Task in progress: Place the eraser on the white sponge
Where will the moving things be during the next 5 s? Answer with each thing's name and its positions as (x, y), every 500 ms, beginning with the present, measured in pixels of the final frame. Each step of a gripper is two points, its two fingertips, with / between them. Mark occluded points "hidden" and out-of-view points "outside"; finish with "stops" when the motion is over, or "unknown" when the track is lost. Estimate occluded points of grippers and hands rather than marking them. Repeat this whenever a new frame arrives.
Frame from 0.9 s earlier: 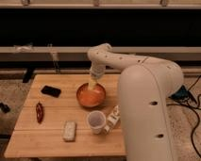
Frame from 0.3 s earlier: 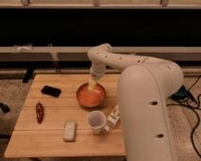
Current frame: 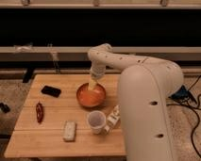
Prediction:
robot's right gripper: (90, 91)/(99, 78) (90, 91)/(98, 78) (90, 91)/(98, 78) (90, 91)/(98, 78) (88, 92)/(96, 78) (71, 101)/(77, 83) (50, 102)/(54, 83) (42, 98)/(45, 81) (44, 98)/(47, 82) (46, 98)/(49, 83) (48, 98)/(51, 83)

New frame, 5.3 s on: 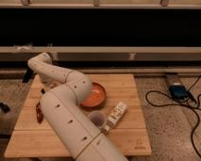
black eraser: (51, 91) (51, 91) (51, 89) (53, 89) (64, 90) (65, 102) (67, 111) (70, 120) (70, 126) (69, 128) (68, 130)
robot's right gripper: (49, 98)/(53, 84) (51, 96)/(53, 89) (52, 92)/(52, 91) (54, 92)/(54, 91) (65, 94)/(65, 92) (66, 105)/(65, 104) (64, 119)/(64, 118) (69, 124)/(69, 123) (71, 128)/(71, 127) (72, 137)/(67, 124) (72, 141)/(63, 121)

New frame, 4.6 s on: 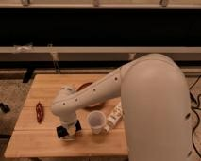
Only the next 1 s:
robot's right gripper: (72, 138)/(66, 124) (71, 141)/(63, 121) (71, 140)/(63, 119)

